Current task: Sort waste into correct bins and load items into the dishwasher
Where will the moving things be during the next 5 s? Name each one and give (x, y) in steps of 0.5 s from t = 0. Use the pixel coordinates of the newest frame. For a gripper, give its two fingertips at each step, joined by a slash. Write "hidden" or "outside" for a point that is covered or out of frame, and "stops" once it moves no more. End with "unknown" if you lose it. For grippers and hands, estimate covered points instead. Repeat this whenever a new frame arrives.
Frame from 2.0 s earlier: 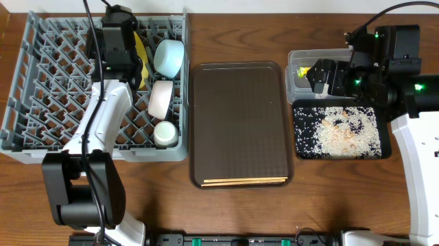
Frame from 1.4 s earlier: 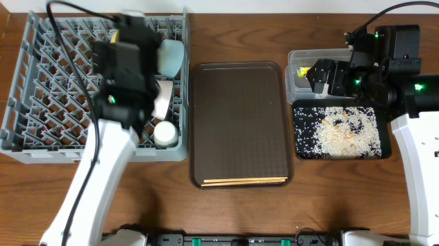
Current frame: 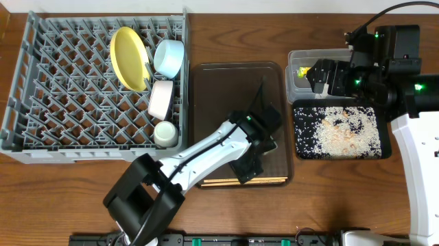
wooden chopstick: (246, 179) (246, 179) (246, 179) (246, 179) (246, 179) (245, 179) (245, 179) (245, 178) (241, 166) (235, 154) (233, 150)
wooden chopstick: (243, 182) (243, 182) (243, 182) (243, 182) (243, 182) (243, 182) (243, 181) (243, 180) (243, 167) (242, 153) (241, 148)
robot's left gripper: (234, 153)/(247, 178) (247, 146)/(257, 173) (247, 149)/(253, 175) (262, 148)/(264, 175) (258, 155)/(260, 180) (262, 162)/(260, 190) (263, 162)/(262, 189) (264, 159)/(263, 185) (264, 140)/(265, 166) (245, 97)/(260, 119) (222, 84)/(250, 99)

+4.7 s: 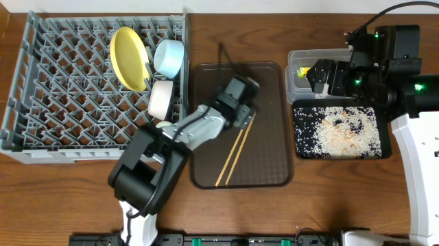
wooden chopstick: (241, 148) (241, 148) (241, 148) (241, 148) (241, 148) (238, 146) stops
robot's left gripper: (224, 97)/(246, 114) (216, 88)/(245, 104) (214, 115)/(238, 129) (225, 122)/(245, 136) (227, 124)/(243, 135) (231, 127)/(245, 138) (226, 126)/(239, 135) (229, 110)/(245, 118) (220, 113)/(233, 121) (220, 119)/(234, 127) (224, 120)/(237, 128)

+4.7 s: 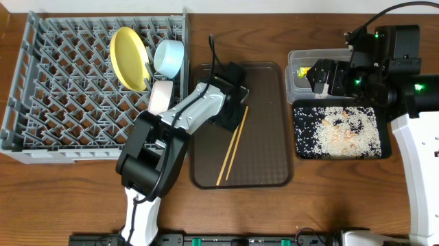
wooden chopstick: (230, 148) (230, 148) (230, 148) (230, 148) (230, 148) (230, 148) (224, 147) (218, 142) (209, 129) (165, 102) (149, 99)
robot's left gripper: (222, 119)/(235, 127) (224, 120)/(237, 128) (225, 118)/(238, 126) (226, 118)/(239, 126) (227, 119)/(240, 127) (228, 119)/(240, 127) (233, 122)/(237, 124) (235, 123)/(236, 123) (228, 95)/(229, 95) (162, 62)/(163, 63) (148, 67)/(149, 68)

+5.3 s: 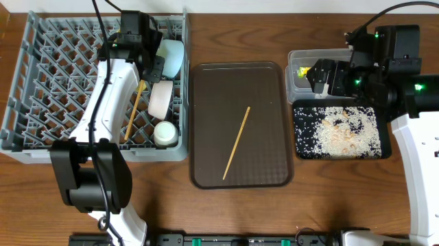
wooden chopstick: (139, 96) (140, 102) (142, 110) stops
wooden chopstick: (237, 143) (237, 143) (237, 143) (237, 143) (237, 143) (237, 143) (237, 143) (235, 143) (226, 128) (179, 107) (146, 103)
robot's left gripper: (147, 66)/(148, 66) (143, 65)/(149, 66) (140, 64)/(152, 67) (181, 63)/(194, 67) (229, 117)/(239, 122) (232, 127)/(241, 131) (236, 136)/(244, 140) (239, 137)/(241, 138) (234, 133)/(236, 134) (172, 85)/(174, 85) (143, 92)/(144, 93)

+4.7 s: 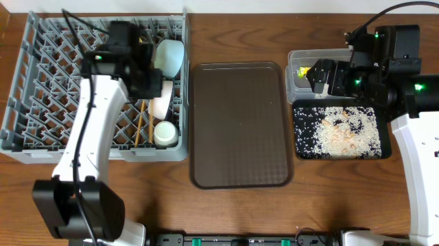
wooden chopstick: (152, 100) (143, 105) (142, 107) stops
robot's left gripper: (150, 86)/(152, 86) (143, 93)/(145, 94) (139, 92)/(140, 92) (131, 90)/(144, 92) (122, 89)/(141, 91) (109, 111)/(143, 100) (102, 81)/(143, 83) (94, 96)/(135, 97) (106, 128)/(142, 126) (108, 139)/(143, 137) (108, 140)/(143, 137)

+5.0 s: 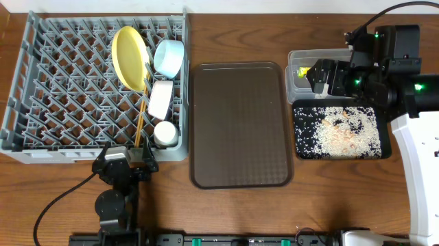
robot's right gripper: (309, 73)/(344, 78) (309, 73)/(344, 78) (310, 72)/(347, 66) (313, 120)/(351, 112) (308, 148)/(344, 141) (312, 144)/(350, 137) stops

